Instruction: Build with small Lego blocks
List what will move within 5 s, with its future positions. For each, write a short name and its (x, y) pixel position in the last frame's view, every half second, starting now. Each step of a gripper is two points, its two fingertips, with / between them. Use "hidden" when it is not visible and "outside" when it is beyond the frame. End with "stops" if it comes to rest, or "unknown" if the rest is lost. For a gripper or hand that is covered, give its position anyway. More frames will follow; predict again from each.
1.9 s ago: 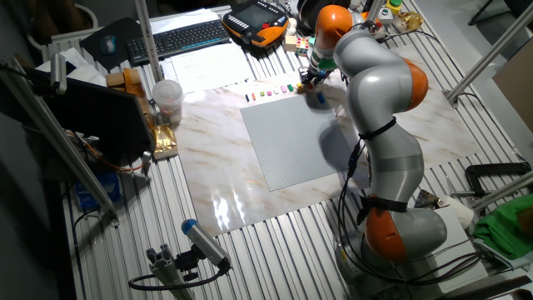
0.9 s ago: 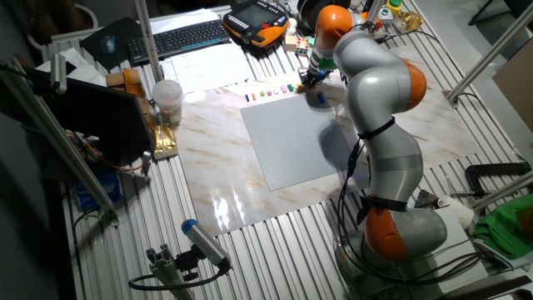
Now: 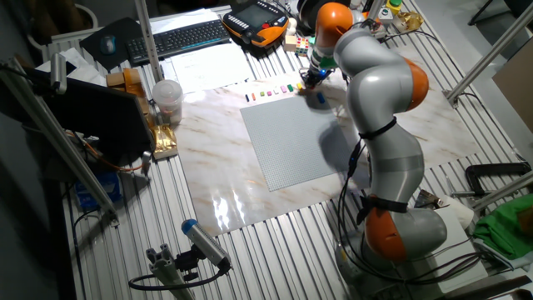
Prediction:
red Lego brick: (309, 85) (314, 92) (315, 97) stops
gripper: (306, 87)/(311, 85) (311, 93)/(316, 92) (313, 98)/(318, 96) stops

